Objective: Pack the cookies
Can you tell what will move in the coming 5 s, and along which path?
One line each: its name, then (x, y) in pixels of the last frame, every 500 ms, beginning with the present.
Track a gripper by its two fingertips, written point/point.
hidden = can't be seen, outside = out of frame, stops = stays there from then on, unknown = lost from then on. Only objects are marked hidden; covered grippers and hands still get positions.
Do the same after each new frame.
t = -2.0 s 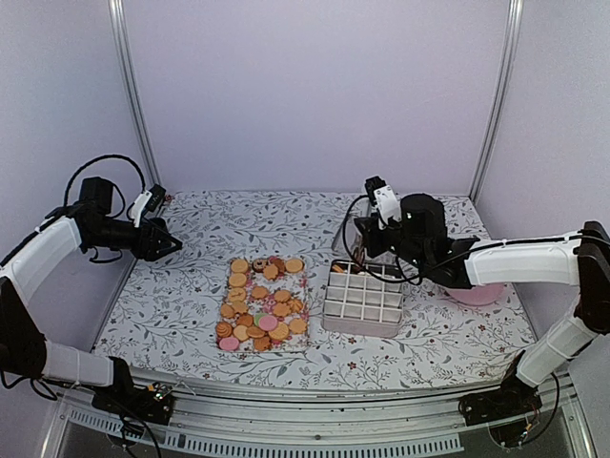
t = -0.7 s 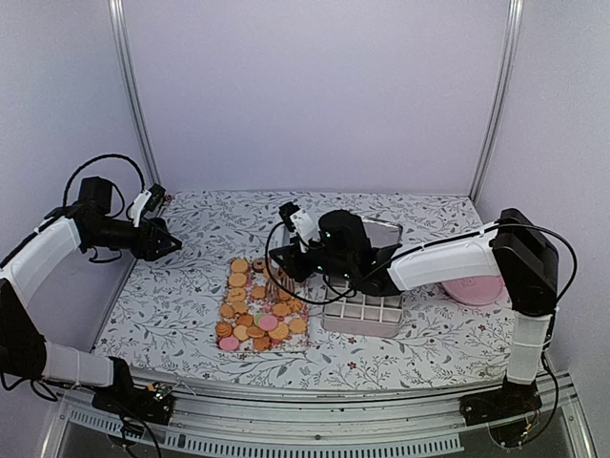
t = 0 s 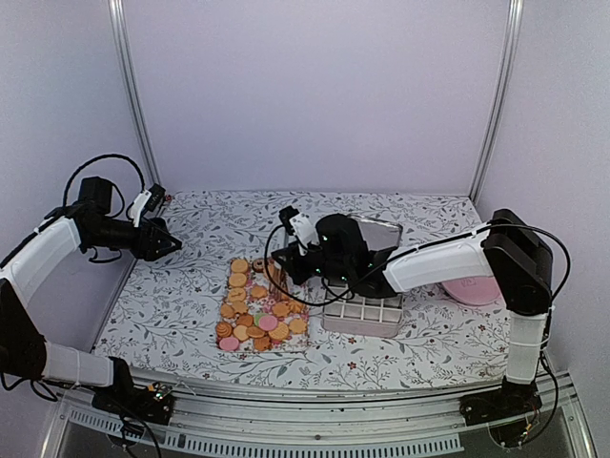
metal tongs: (282, 262) (318, 224) (353, 232) (382, 238) (383, 237) (393, 229) (368, 240) (359, 233) (400, 243) (420, 259) (404, 269)
divided cookie tin: (363, 299) (363, 299) (363, 299) (363, 299) (363, 299) (363, 299) (356, 312) (355, 320) stops
golden cookie: (280, 295) (308, 256) (345, 264) (375, 271) (374, 273) (374, 273) (371, 287) (369, 294) stops
robot's right gripper: (276, 253)/(282, 249) (315, 213)/(322, 210) (381, 220)/(388, 218) (379, 227)/(388, 224) (379, 225)/(390, 222) (388, 216)/(396, 214) (356, 234)/(363, 232) (349, 225)/(356, 223) (401, 233)/(408, 232) (421, 250)/(428, 249) (396, 259)/(402, 258)

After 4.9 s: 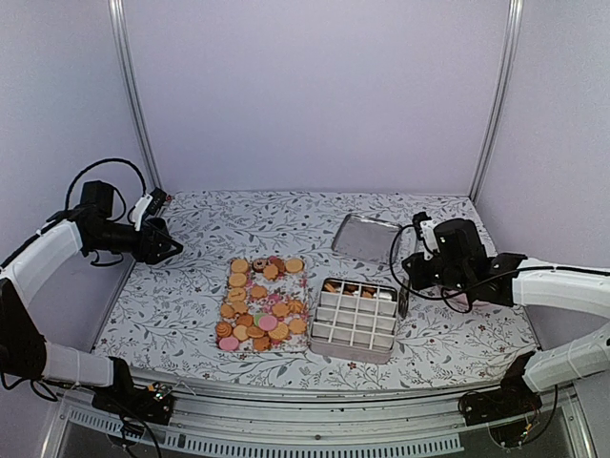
metal tongs: (409, 277) (390, 245) (337, 236) (281, 259) (279, 266) (276, 271) (275, 276) (273, 278) (266, 273) (270, 278) (270, 278)
golden cookie: (369, 295) (354, 288) (349, 286) (349, 286) hidden hidden hidden hidden hidden hidden hidden
golden scalloped cookie: (281, 309) (278, 310) (277, 310) (277, 310) (277, 310) (277, 311) (275, 313) stops
robot's right gripper: (403, 263)/(409, 262) (387, 239)/(393, 237) (314, 215)/(322, 212) (273, 252)/(281, 246) (270, 261)/(282, 253) (264, 266)/(275, 258) (259, 274)/(268, 266) (260, 267)/(267, 261) (254, 267)/(262, 260) (256, 272)/(266, 263) (257, 272)/(267, 264)

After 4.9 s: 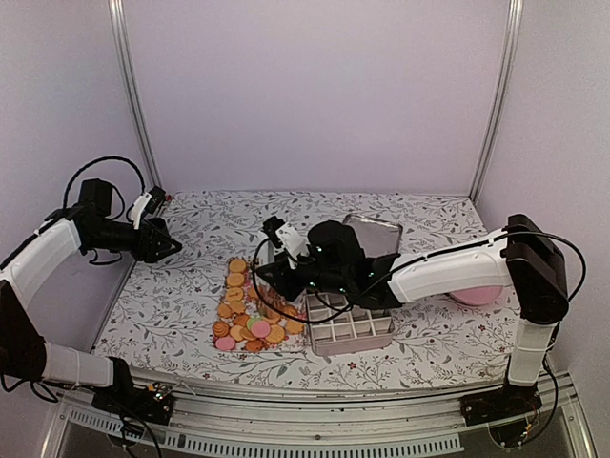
metal tongs: (270, 278) (271, 279) (272, 280) (281, 280) (349, 248) (384, 238) (383, 243) (378, 242) stops
golden scalloped cookie: (272, 315) (270, 316) (270, 317) (277, 316) (339, 280) (373, 269) (373, 276) (369, 279) stops
robot's right gripper: (257, 272)/(267, 264) (261, 273)/(272, 265) (262, 274)/(269, 270) (269, 272)/(275, 268) (341, 217)/(347, 214) (383, 235)/(389, 233) (375, 234)/(383, 231) (371, 231)/(382, 227) (369, 230)/(382, 225) (375, 223)/(384, 219) (374, 231)/(383, 228)

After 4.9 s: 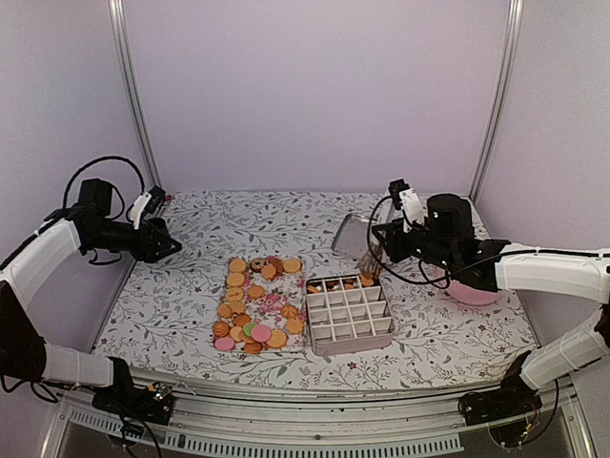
metal tongs: (379, 239) (378, 236) (377, 234) (372, 238) (368, 241) (354, 232) (302, 255) (264, 286) (255, 297) (261, 287) (266, 280)
pink round cookie: (261, 333) (261, 333) (261, 333) (261, 333) (261, 333) (261, 333) (261, 333) (261, 333) (261, 333) (266, 325) (271, 319)
robot's right gripper: (373, 229)/(383, 225) (376, 230)/(385, 226) (365, 230)/(374, 225) (363, 231)/(374, 225) (360, 234)/(371, 229) (357, 229)/(368, 224) (286, 248)/(297, 239) (241, 284)/(251, 273) (242, 295)/(252, 283) (250, 280)/(257, 273) (260, 269)/(266, 263)

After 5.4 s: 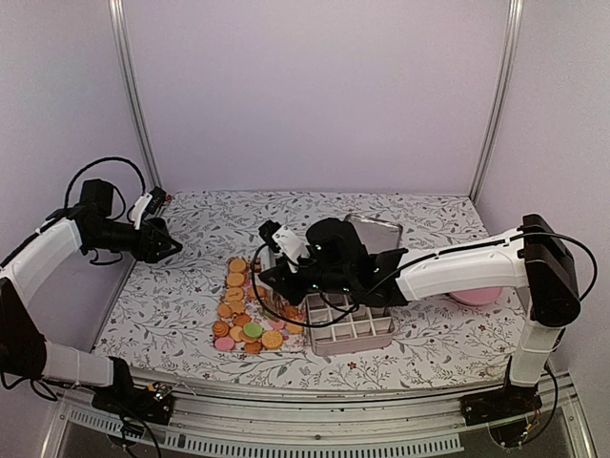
metal tongs: (270, 281) (282, 260) (303, 253) (323, 251) (321, 251) (308, 258) (253, 293) (250, 296) (253, 288) (261, 276) (285, 263)
pink round cookie: (276, 323) (283, 303) (302, 296) (320, 293) (318, 298) stops
green round cookie: (253, 329) (253, 329) (253, 329) (253, 329) (253, 329) (253, 329) (254, 328) (260, 324) (260, 319) (267, 308) (274, 301)
robot's right gripper: (262, 274)/(270, 267) (271, 262)/(276, 257) (318, 231)/(323, 227) (316, 242)/(320, 237) (311, 248)/(321, 238) (295, 249)/(304, 238) (241, 294)/(250, 279) (239, 297)/(247, 283) (242, 286)/(247, 280) (255, 271)/(259, 265) (273, 250)/(278, 245)

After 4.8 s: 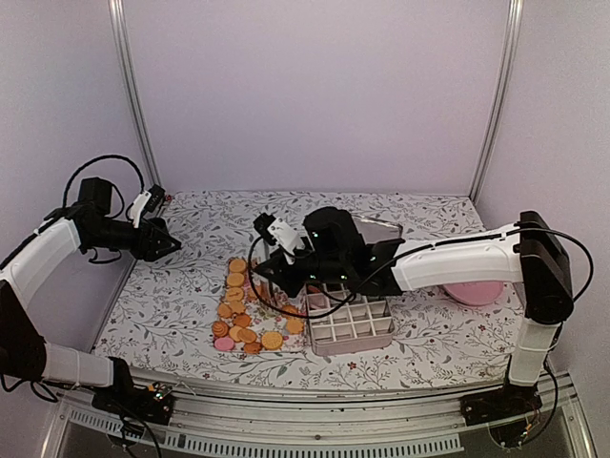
metal tongs: (268, 270) (312, 251) (321, 243) (275, 244) (261, 251) (254, 258) (266, 253) (291, 247) (337, 258) (344, 258) (342, 260)
golden cookie: (255, 292) (255, 292) (255, 292) (255, 292) (255, 292) (253, 292) (265, 286) (289, 281) (334, 291) (340, 294) (336, 301)
robot's right gripper: (259, 267)/(263, 262) (315, 228)/(319, 225) (315, 233)/(319, 230) (260, 232)/(268, 226) (251, 245)/(261, 238) (243, 252)/(253, 244) (249, 255)/(254, 251) (288, 234)/(293, 229) (336, 246)/(341, 242) stops

